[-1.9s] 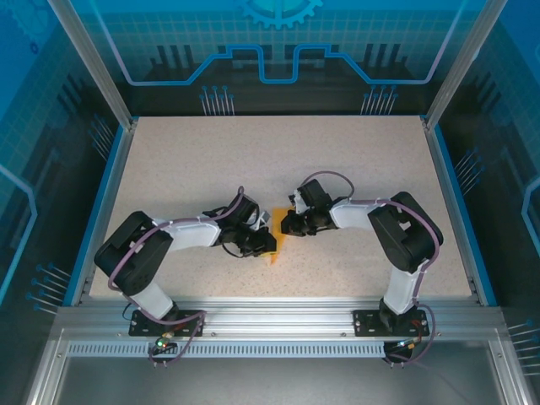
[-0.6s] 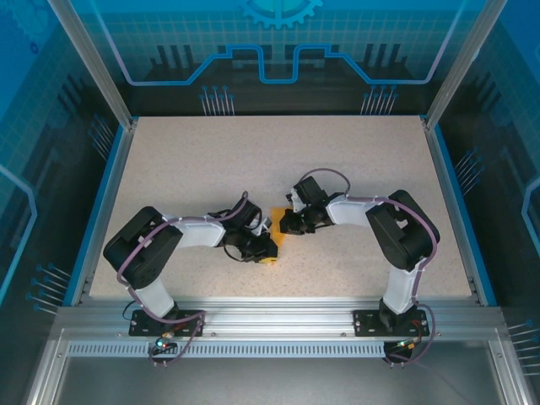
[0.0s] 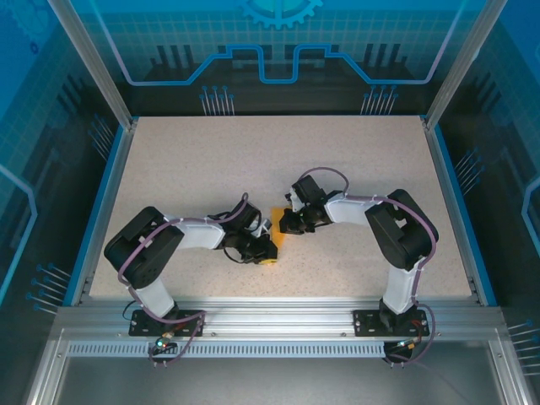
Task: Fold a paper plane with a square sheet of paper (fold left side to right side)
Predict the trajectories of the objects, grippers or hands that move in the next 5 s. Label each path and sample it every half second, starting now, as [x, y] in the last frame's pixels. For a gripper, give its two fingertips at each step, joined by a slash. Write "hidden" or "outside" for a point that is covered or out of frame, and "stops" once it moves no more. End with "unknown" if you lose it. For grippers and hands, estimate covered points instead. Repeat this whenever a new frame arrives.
orange paper plane: [279, 230] [279, 230] [279, 230] [280, 229] [280, 227] [277, 223] [281, 229] [290, 236] stops
robot's left gripper: [275, 261]/[277, 260] [275, 263]/[278, 262] [275, 265]/[278, 264] [271, 257]/[277, 255] [243, 230]/[256, 226] [237, 228]/[253, 224] [228, 218]/[246, 215] [226, 220]/[246, 216] [222, 215]/[247, 211] stops
robot's right gripper: [282, 231]/[283, 231] [282, 231]/[283, 231] [282, 231]/[283, 231] [282, 227]/[284, 227] [283, 225]/[297, 223] [283, 231]/[283, 231] [284, 232]/[284, 232] [302, 237]/[308, 238] [289, 232]/[304, 229] [291, 249]/[305, 245] [291, 250]/[298, 248]

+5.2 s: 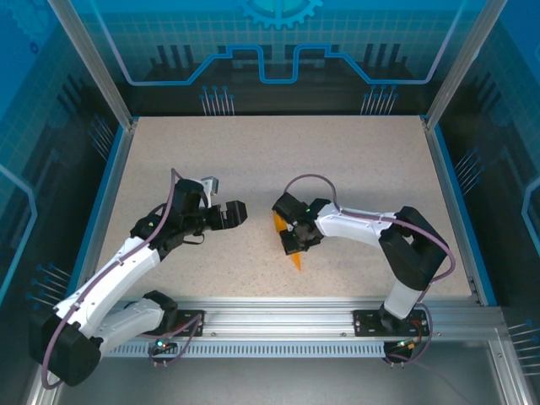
orange paper plane: [289, 235] [289, 180] [288, 181] stops
robot's left gripper: [218, 214]/[244, 210] [217, 216]/[243, 214] [216, 217]/[242, 215] [216, 218]/[242, 216] [215, 219]/[242, 217] [215, 217]/[241, 215] [208, 211]/[233, 205] [187, 192]/[215, 186] [173, 192]/[202, 188] [181, 191]/[210, 192] [183, 189]/[212, 193]
robot's right gripper: [293, 247]/[293, 247] [292, 195]/[292, 195] [288, 191]/[288, 191] [287, 197]/[290, 196] [286, 197]/[292, 197] [284, 197]/[293, 196] [289, 190]/[305, 188] [336, 199]/[364, 197] [363, 211]/[394, 213] [356, 201]/[385, 200] [348, 192]/[375, 187]

